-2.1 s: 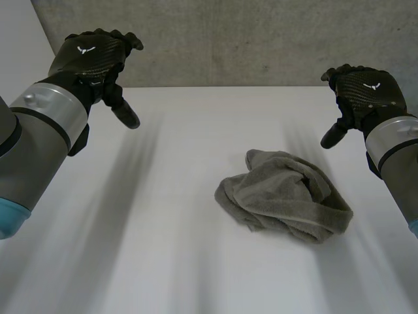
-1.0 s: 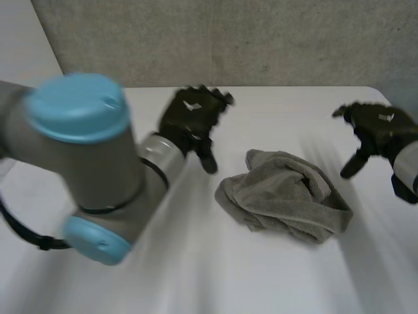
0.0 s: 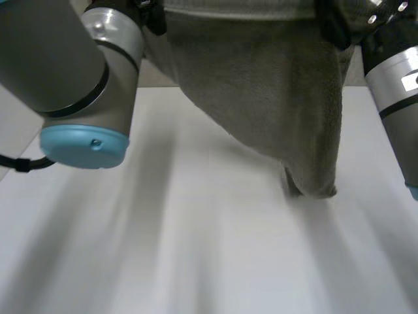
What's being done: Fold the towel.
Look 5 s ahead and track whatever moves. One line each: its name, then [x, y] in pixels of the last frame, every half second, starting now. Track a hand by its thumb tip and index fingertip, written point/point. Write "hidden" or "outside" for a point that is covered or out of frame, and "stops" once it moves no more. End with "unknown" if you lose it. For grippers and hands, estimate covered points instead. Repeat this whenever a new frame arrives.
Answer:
gray towel: [266, 75] [234, 174] [225, 171] [228, 164] [225, 167] [216, 179] [208, 192] [214, 111] [216, 94] [205, 151] [209, 152]
left robot hand: [160, 31]/[165, 7] [138, 217]/[154, 177] [116, 190]/[127, 154] [108, 174]/[119, 137] [103, 169]/[114, 133] [102, 175]/[113, 142] [102, 182]/[112, 150] [104, 81]/[104, 50] [98, 105]/[108, 76] [106, 185]/[120, 155] [101, 179]/[115, 149]
right robot hand: [342, 44]/[323, 20] [280, 219]/[251, 173] [315, 185]/[299, 156] [326, 144]/[309, 119] [329, 126]/[314, 102] [322, 147]/[306, 125] [316, 169]/[298, 148] [330, 59]/[312, 29] [321, 98]/[304, 63] [303, 193]/[282, 161] [304, 204]/[285, 173]

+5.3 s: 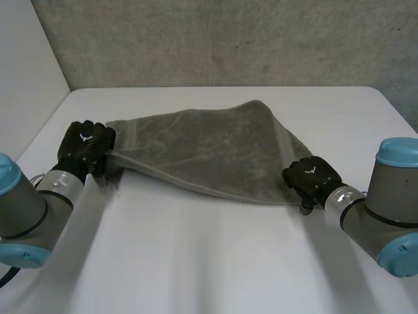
gray towel: [211, 153] [209, 153] [208, 152] [209, 154] [209, 154] [205, 150] [202, 153] [224, 129] [227, 84] [225, 26] [210, 158]
left robot hand: [99, 175]/[111, 145] [96, 176]/[107, 147] [93, 177]/[104, 149] [94, 180]/[105, 153] [96, 184]/[106, 156] [97, 187]/[108, 159] [99, 192]/[112, 165] [72, 119]/[88, 80] outside [87, 17]/[91, 1] [103, 192]/[119, 169]
right robot hand: [305, 211]/[287, 181] [305, 204]/[288, 177] [305, 198]/[289, 173] [311, 200]/[296, 178] [317, 199]/[302, 178] [323, 181]/[311, 160] [325, 176]/[313, 155] [382, 86]/[368, 58] outside [380, 12]/[372, 0] [352, 167]/[330, 136]

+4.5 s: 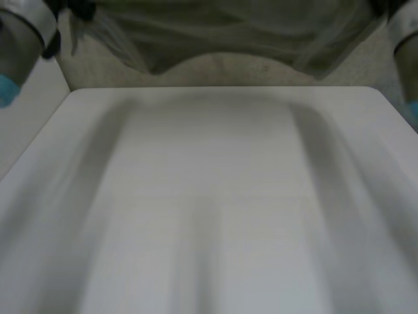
gray towel: [225, 26] [210, 158] [223, 169] [219, 166] [217, 165] [217, 165] [217, 165] [219, 166] [231, 171] [238, 176] [224, 176]
left robot hand: [87, 17]/[91, 1] [103, 192]/[119, 169] [91, 169]/[110, 141] [120, 154]/[135, 113] [117, 159]/[132, 109] [108, 172]/[124, 122] [113, 165]/[127, 121] [105, 159]/[116, 115] [96, 159]/[108, 109] [108, 160]/[123, 104] [134, 171]/[153, 115]
right robot hand: [380, 12]/[372, 0] [352, 167]/[330, 136] [359, 156]/[335, 130] [331, 146]/[315, 110] [325, 176]/[309, 134] [329, 200]/[311, 163] [329, 201]/[312, 169] [339, 196]/[323, 166] [334, 160]/[317, 133] [268, 134]/[247, 106] [239, 182]/[217, 150]

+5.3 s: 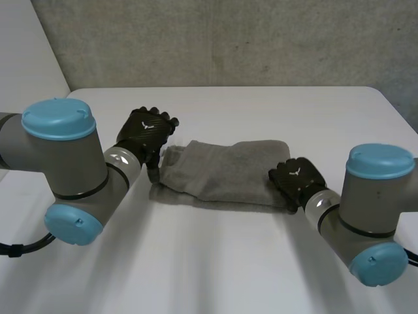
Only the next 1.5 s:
gray towel: [224, 176] [226, 175] [242, 182] [236, 184]
left robot hand: [155, 181]/[177, 124] [158, 180]/[180, 122] [157, 176]/[179, 117] [175, 166]/[194, 104]
right robot hand: [291, 211]/[272, 176] [294, 205]/[278, 172] [299, 171]/[279, 139] [268, 173]/[248, 123]

